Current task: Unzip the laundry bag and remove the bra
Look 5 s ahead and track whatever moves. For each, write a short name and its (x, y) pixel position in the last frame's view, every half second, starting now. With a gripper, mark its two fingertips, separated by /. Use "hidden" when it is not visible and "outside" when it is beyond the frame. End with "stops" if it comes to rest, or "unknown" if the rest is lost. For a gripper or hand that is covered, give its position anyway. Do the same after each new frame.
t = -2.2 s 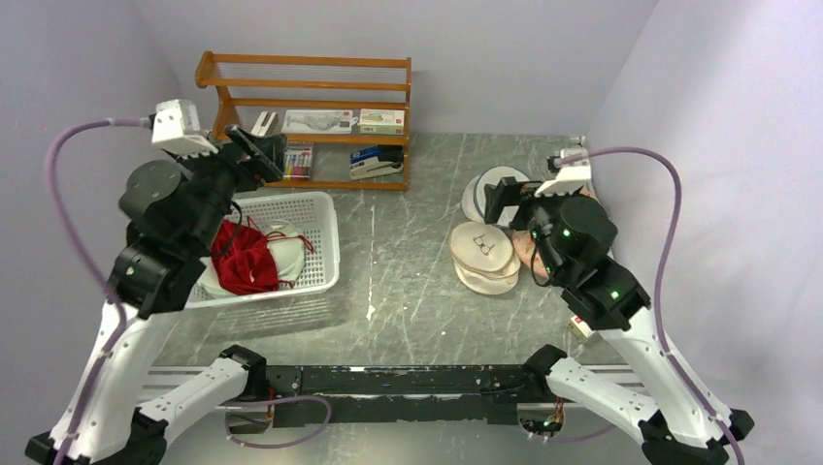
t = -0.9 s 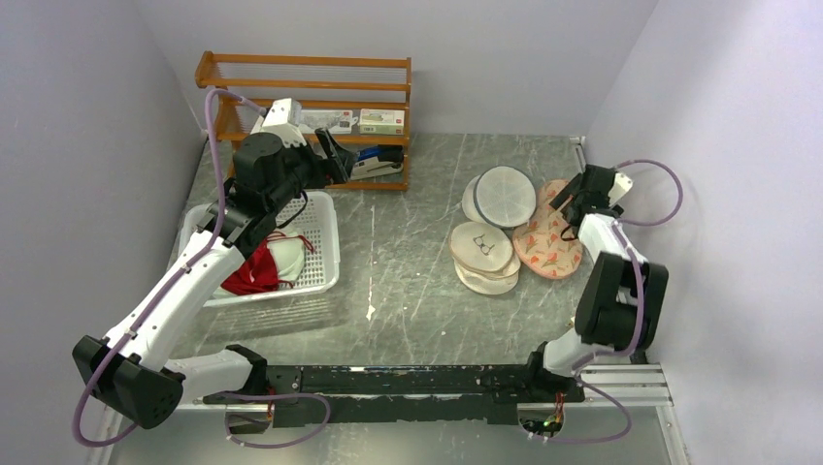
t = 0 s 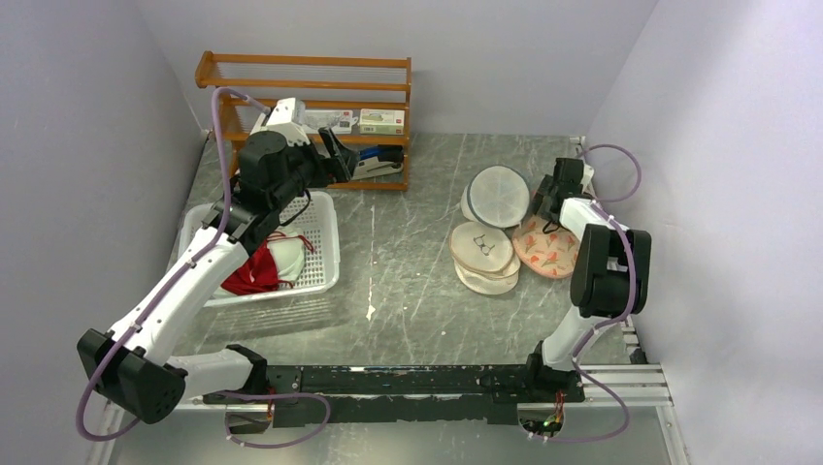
peach floral laundry bag: (554, 229) (553, 211) (490, 153) (439, 211) (400, 267) (387, 275) (373, 279) (365, 280) (372, 278) (385, 275) (377, 288)
robot's left gripper: (328, 158)/(360, 156) (329, 159)/(361, 157) (329, 161)/(361, 159) (326, 163)/(358, 161) (329, 165)/(360, 163) (330, 166)/(362, 164) (332, 168)/(364, 166) (333, 169)/(364, 167) (335, 171)/(366, 168) (336, 170)/(367, 168) (344, 178)/(375, 176)
robot's right gripper: (539, 211)/(562, 222) (567, 194)/(568, 195) (490, 148)/(491, 148) (400, 232)/(401, 230) (395, 245)/(412, 234) (415, 271)/(434, 266) (374, 298)/(389, 292) (387, 243)/(407, 237) (386, 254)/(391, 253) (428, 254)/(429, 255) (412, 271)/(422, 273)

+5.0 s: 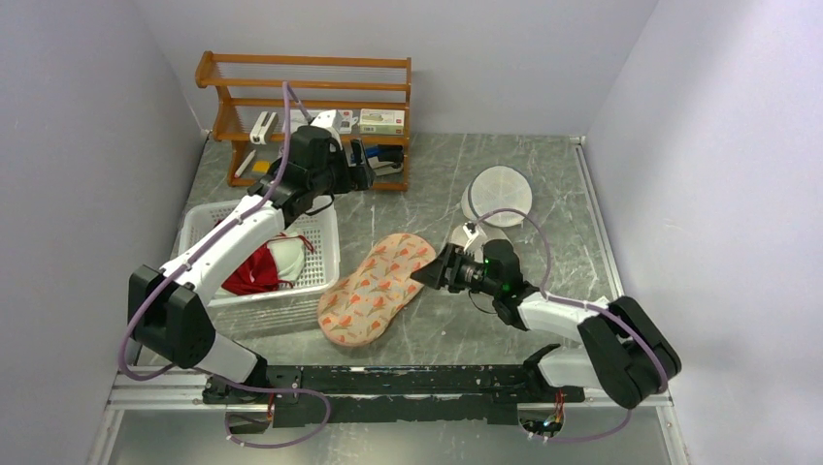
round white mesh bag: (498, 197) (503, 187) (508, 177) stops
round beige mesh bag: (485, 257) (494, 244) (504, 231) stops
robot's left gripper: (345, 179)/(376, 177) (369, 198)/(400, 200) (412, 240)/(441, 250) (437, 293)/(463, 310) (432, 292)/(459, 310) (433, 299)/(459, 317) (368, 184)/(399, 186) (351, 206)/(382, 210) (397, 247)/(425, 260) (355, 202)/(385, 205) (384, 245)/(413, 253)
robot's right gripper: (412, 274)/(424, 276) (437, 270)/(460, 277) (467, 238)/(491, 247) (467, 254)/(490, 259) (466, 259)/(487, 264) (465, 262)/(487, 266) (448, 241)/(473, 237) (430, 250)/(457, 239) (442, 256)/(472, 248) (431, 252)/(458, 244) (422, 260)/(435, 261)

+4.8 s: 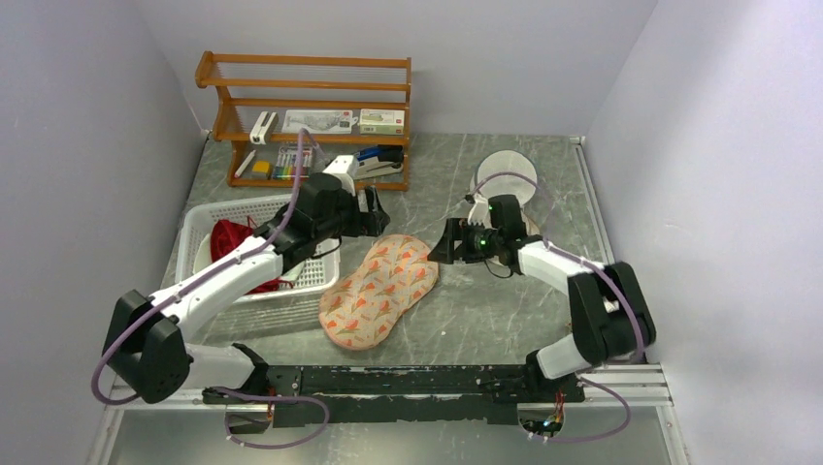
peach floral laundry bag: (379, 292) (376, 294) (380, 288) (387, 276) (392, 248) (391, 243) (382, 238) stops
robot's left gripper: (360, 217)/(390, 220) (388, 264)/(415, 274) (411, 277)/(438, 292) (395, 238)/(423, 247) (292, 173)/(327, 181) (322, 172)/(354, 186) (396, 213)/(418, 233) (412, 229)/(417, 234) (414, 233)/(414, 233) stops
robot's right gripper: (428, 257)/(448, 256) (424, 262)/(426, 263) (429, 250)/(429, 250) (438, 242)/(439, 242) (435, 213)/(435, 213) (430, 206)/(431, 206) (419, 206)/(420, 206) (414, 209)/(415, 210) (423, 221)/(438, 217) (416, 237)/(425, 231) (425, 228)/(430, 226)

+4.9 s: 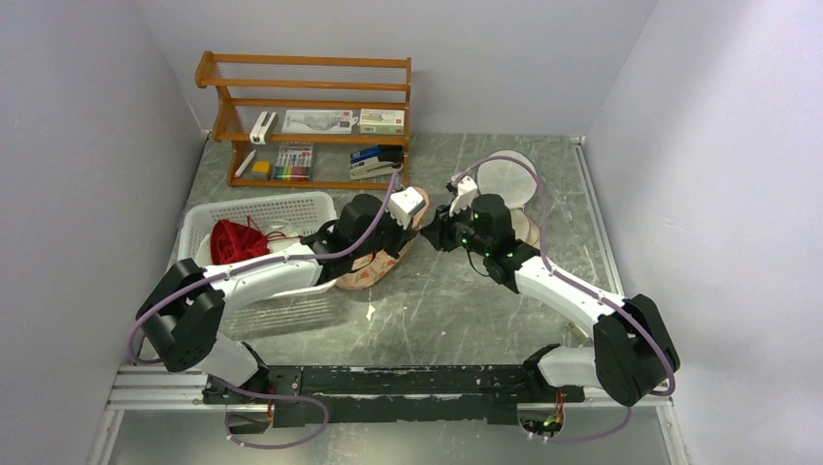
peach floral laundry bag: (382, 240) (382, 240) (382, 240) (382, 240) (382, 240) (382, 240) (382, 240) (382, 240) (383, 240) (385, 244) (391, 255)
robot's left gripper: (416, 234)/(416, 234) (416, 233)/(416, 233) (416, 233)/(416, 233) (417, 231)/(417, 231) (417, 233)/(417, 233) (416, 234)/(416, 234) (416, 235)/(416, 235) (416, 235)/(416, 235) (418, 235)/(418, 235) (419, 234)/(419, 234) (419, 250)/(423, 256)
robot's right gripper: (421, 230)/(427, 227) (424, 236)/(431, 232) (414, 242)/(422, 233) (421, 225)/(426, 221) (419, 223)/(425, 218) (421, 229)/(428, 224) (423, 242)/(431, 236) (416, 235)/(424, 230) (421, 228)/(422, 227) (429, 225)/(430, 224) (442, 250)/(443, 250)

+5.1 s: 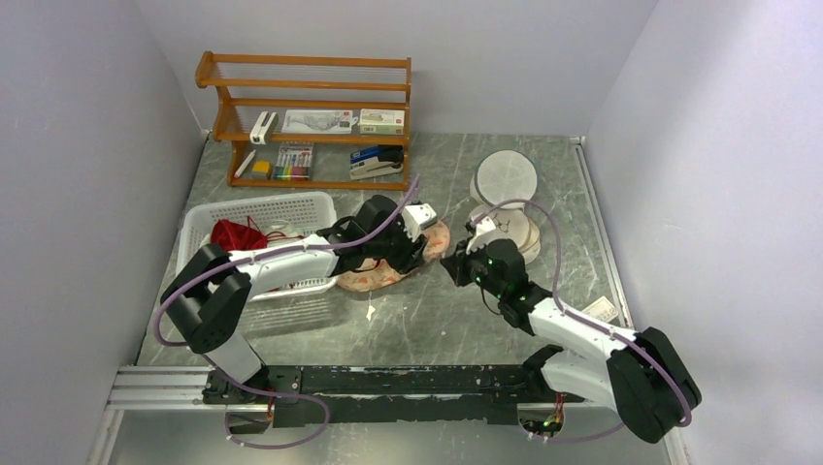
robot's left gripper: (414, 251)/(424, 264) (395, 267)/(418, 280) (405, 256)/(426, 268) (418, 270)/(433, 286) (421, 277)/(421, 277) (415, 296)/(415, 296) (394, 285)/(412, 301) (414, 292)/(434, 310) (413, 309)/(415, 311) (405, 314)/(405, 314) (393, 296)/(417, 313)
robot's right gripper: (441, 260)/(442, 260) (434, 291)/(434, 290) (433, 290)/(434, 289) (436, 282)/(437, 282) (442, 278)/(443, 277) (454, 280)/(455, 280) (437, 309)/(438, 309) (427, 313)/(428, 313) (429, 315)/(429, 315) (445, 301)/(446, 301) (442, 286)/(442, 286)

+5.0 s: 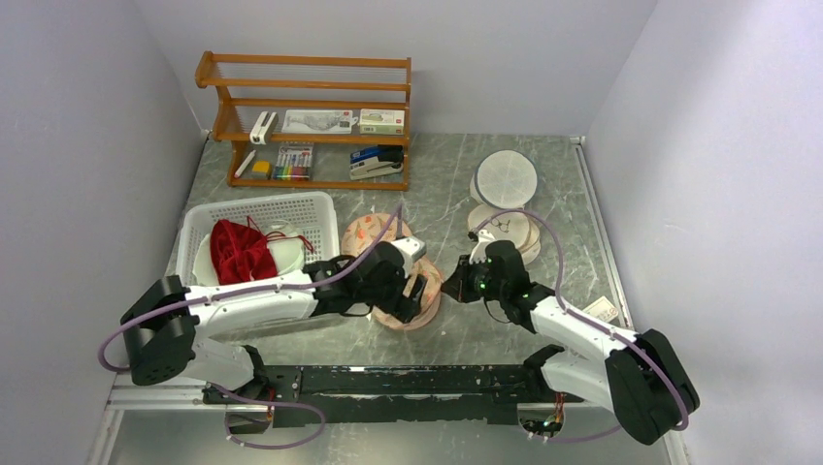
peach floral laundry bag: (392, 271) (388, 267) (396, 257) (397, 260) (398, 261) (399, 267) (396, 273) (395, 276) (397, 278) (389, 290) (384, 295)
robot's left gripper: (396, 293)/(420, 310) (412, 282)/(434, 297) (408, 293)/(408, 293) (395, 294)/(395, 294) (389, 299)/(391, 300) (405, 273)/(430, 291) (409, 273)/(419, 279) (403, 291)/(403, 291) (393, 292)/(399, 297) (423, 261)/(442, 279) (433, 278)/(434, 279)
robot's right gripper: (441, 286)/(442, 286) (434, 274)/(434, 274) (434, 278)/(435, 278) (430, 272)/(431, 272) (440, 260)/(440, 260) (434, 265)/(435, 265) (434, 272)/(434, 271) (446, 270)/(446, 270) (455, 254)/(456, 254) (447, 264)/(447, 264) (445, 271)/(446, 271)

